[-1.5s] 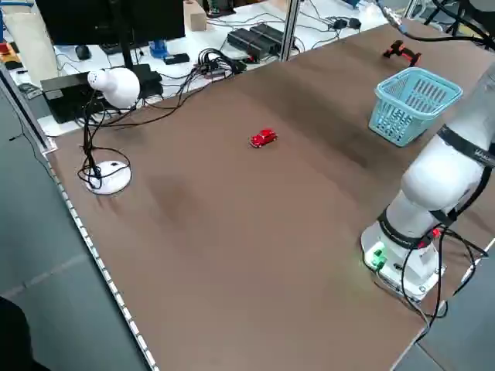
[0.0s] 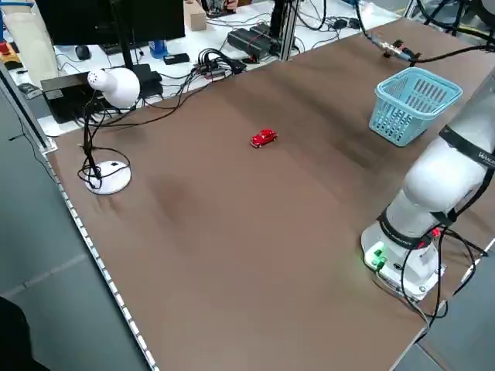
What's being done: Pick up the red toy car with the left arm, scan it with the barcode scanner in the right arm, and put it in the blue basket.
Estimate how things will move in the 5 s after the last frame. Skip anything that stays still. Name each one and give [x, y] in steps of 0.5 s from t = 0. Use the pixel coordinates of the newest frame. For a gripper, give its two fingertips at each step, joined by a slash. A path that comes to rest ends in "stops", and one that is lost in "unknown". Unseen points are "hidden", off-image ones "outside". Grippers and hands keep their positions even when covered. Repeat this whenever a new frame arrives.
red toy car: [264, 138] [264, 138] [264, 138] [264, 138] [264, 138] [264, 138] [264, 138] [268, 125] [278, 102] [304, 78] [329, 63]
black robot gripper: [272, 38]/[283, 49] [266, 71]/[278, 83] [260, 105]/[273, 117] [257, 121]/[271, 133] [256, 131]/[270, 142] [259, 132]/[269, 142] [261, 134]/[269, 142] [265, 122]/[272, 128] [276, 99]/[283, 105] [302, 75]/[309, 81] [325, 60]/[334, 66]

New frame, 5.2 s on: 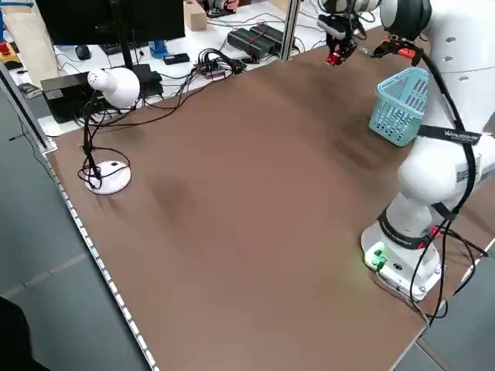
red toy car: [339, 56] [356, 55] [369, 54] [370, 55] [376, 56] [397, 62] [415, 77] [418, 89] [414, 99] [413, 105] [411, 109]
black robot gripper: [335, 54]/[343, 60] [352, 53]/[360, 58] [365, 52]/[374, 57] [366, 52]/[375, 58] [372, 53]/[381, 59] [392, 60]/[403, 65] [409, 74]/[420, 80] [413, 86]/[424, 92] [408, 96]/[420, 102] [408, 101]/[419, 107] [407, 104]/[420, 110]

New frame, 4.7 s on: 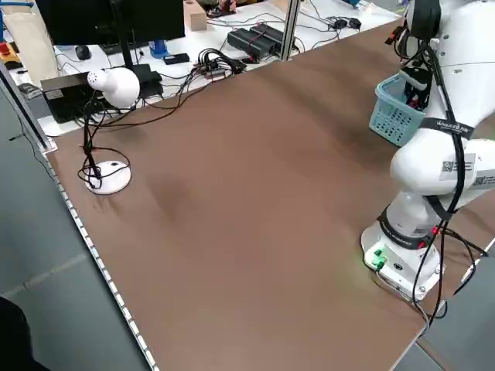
red toy car: [413, 107] [410, 111] [407, 116] stops
black robot gripper: [408, 104]/[419, 110] [406, 104]/[420, 111] [404, 104]/[420, 112] [403, 99]/[420, 108] [402, 86]/[417, 95] [401, 72]/[415, 83] [381, 52]/[391, 61] [355, 30]/[361, 37] [328, 13]/[333, 20] [303, 1]/[308, 8] [293, 0]/[299, 8]

